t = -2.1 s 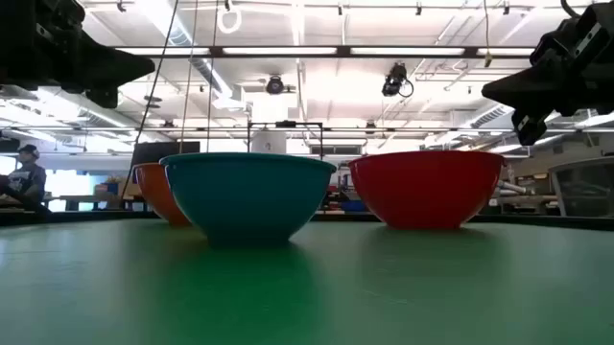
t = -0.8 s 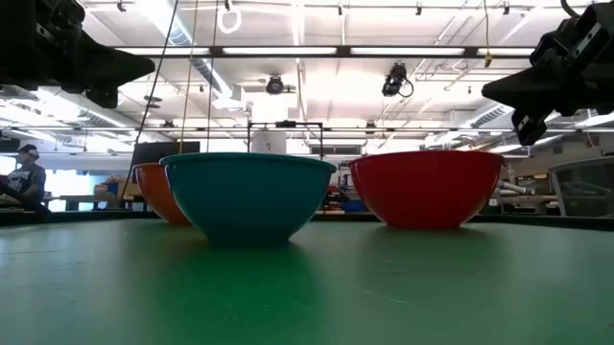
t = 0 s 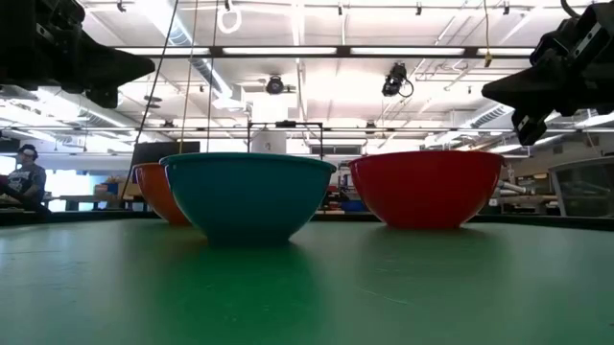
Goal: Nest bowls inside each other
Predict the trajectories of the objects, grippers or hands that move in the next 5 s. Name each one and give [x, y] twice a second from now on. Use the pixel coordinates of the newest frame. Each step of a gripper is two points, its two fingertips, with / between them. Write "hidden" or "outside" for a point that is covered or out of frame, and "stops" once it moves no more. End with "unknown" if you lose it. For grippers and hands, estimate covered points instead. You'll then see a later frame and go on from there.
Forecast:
orange bowl: [192, 194] [192, 194] [192, 194] [192, 194] [192, 194] [192, 194] [192, 194] [192, 194] [219, 169] [282, 100] [388, 91]
robot's left gripper: [152, 66]/[151, 66] [152, 66]/[151, 66] [152, 59]/[152, 59] [152, 44]/[152, 43] [175, 105]/[176, 104] [195, 90]/[200, 90] [192, 99]/[199, 98] [190, 99]/[199, 95] [193, 91]/[202, 84] [195, 76]/[205, 69] [202, 54]/[211, 46]
robot's right gripper: [483, 92]/[482, 93] [483, 92]/[482, 93] [483, 92]/[482, 93] [473, 67]/[473, 68] [422, 87]/[427, 94] [339, 104]/[348, 105] [243, 145]/[251, 138] [205, 171]/[214, 162] [223, 199]/[224, 198] [275, 100]/[275, 100] [379, 93]/[379, 93]

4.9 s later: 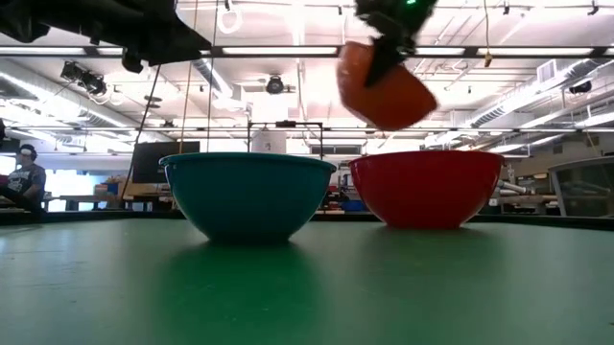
orange bowl: [386, 87] [401, 118] [417, 148] [426, 167] hidden hidden hidden hidden hidden hidden hidden
lime green bowl: hidden hidden hidden hidden hidden hidden hidden hidden hidden [563, 53] [421, 49]
robot's left gripper: [202, 54]/[211, 46] [212, 59]/[220, 50] [223, 67]/[230, 58] [233, 77]/[237, 70] [235, 72]/[238, 64] [240, 80]/[242, 72] [240, 78]/[242, 69] [239, 82]/[240, 68] [238, 88]/[240, 75] [237, 92]/[241, 79] [237, 99]/[241, 87]
robot's right gripper: [369, 86]/[369, 86] [408, 154]/[409, 154] [406, 138]/[413, 136] [463, 92]/[469, 98] outside outside outside outside outside [519, 68]/[518, 69] [434, 59]/[435, 59]

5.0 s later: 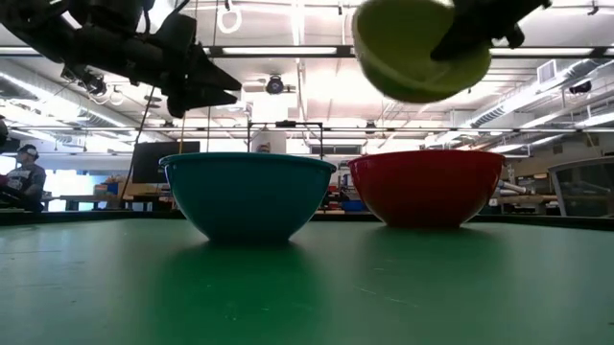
lime green bowl: [421, 49] [409, 143] hidden hidden hidden hidden hidden hidden hidden hidden hidden
teal bowl: [248, 196] [248, 196] [248, 196] [248, 196] [248, 196] [249, 194] [253, 187] [252, 194] [231, 183] [282, 161] [316, 114]
robot's left gripper: [237, 99]/[241, 87] [246, 124]/[251, 115] [247, 128]/[252, 120] [247, 133]/[253, 125] [253, 163]/[254, 150] [249, 171]/[246, 156] [244, 183]/[244, 177] [243, 178]/[245, 170] [232, 194]/[234, 191] [285, 124]/[286, 124] [308, 83]/[308, 83]
robot's right gripper: [434, 59]/[435, 59] [431, 142]/[433, 142] [437, 177]/[442, 176] [447, 135]/[464, 129] [417, 122]/[430, 127] [409, 106]/[420, 116] [410, 105]/[420, 115] [413, 108]/[424, 118] [412, 102]/[423, 115] [364, 87]/[369, 102] [346, 74]/[354, 86]

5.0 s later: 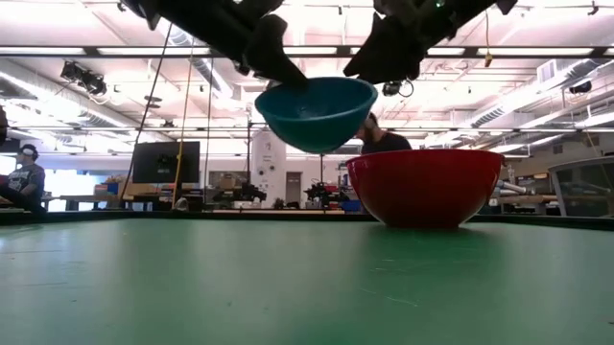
teal bowl: [316, 114] [319, 129] [374, 126] hidden hidden hidden hidden hidden hidden hidden hidden
small red bowl: hidden hidden hidden hidden hidden hidden hidden hidden [147, 196] [280, 123] [314, 107]
robot's left gripper: [308, 83]/[308, 83] [315, 82]/[317, 82] [307, 74]/[312, 73] [236, 136]/[236, 134] [140, 168]/[133, 166] outside outside outside [116, 201]/[115, 201] [283, 102]/[283, 102] [299, 95]/[300, 95]
robot's right gripper: [346, 74]/[354, 86] [349, 122]/[352, 125] [375, 110]/[375, 110] [435, 151]/[438, 152] [430, 144]/[444, 146] [426, 127]/[439, 139] [418, 112]/[430, 128] [419, 110]/[430, 127] [397, 106]/[409, 123] [356, 112]/[366, 123] [345, 63]/[358, 72]

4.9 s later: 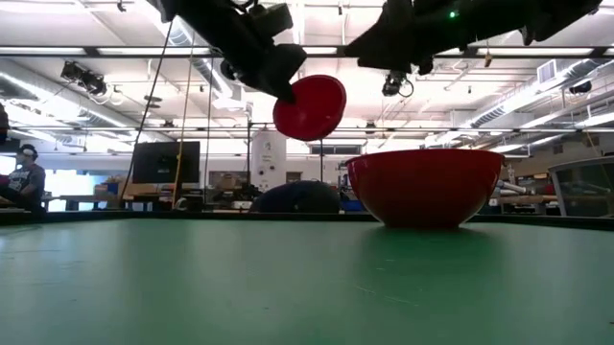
small red bowl: [310, 107] [333, 105] [372, 128] [396, 142] hidden hidden hidden hidden hidden hidden hidden
robot's left gripper: [294, 99]/[294, 99] [317, 96]/[318, 96] [325, 87]/[331, 85] [321, 84]/[331, 81] [323, 86]/[331, 82] [249, 25]/[252, 16] [198, 38]/[198, 29] [185, 36]/[183, 27] [184, 60]/[184, 52] [179, 70]/[179, 63] [180, 60]/[177, 52]
robot's right gripper: [346, 54]/[359, 64] [349, 101]/[365, 103] [384, 109]/[384, 109] [418, 154]/[419, 154] [419, 175]/[426, 174] [402, 72]/[404, 80] outside outside/[478, 6] [501, 14]/[490, 32] [493, 50]/[484, 65] [484, 70]/[477, 85]

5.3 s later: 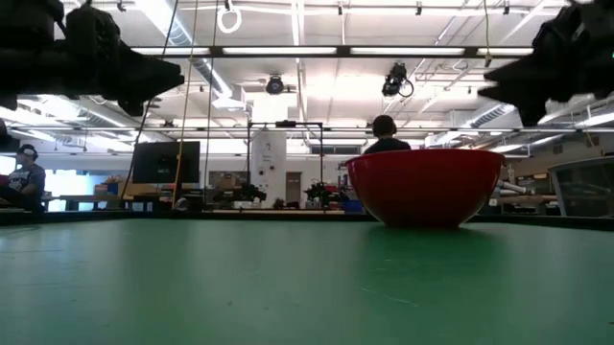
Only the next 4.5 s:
robot's left gripper: [183, 76]/[180, 67] [166, 71]/[162, 63] [167, 95]/[162, 88] [167, 103]/[162, 95] stops

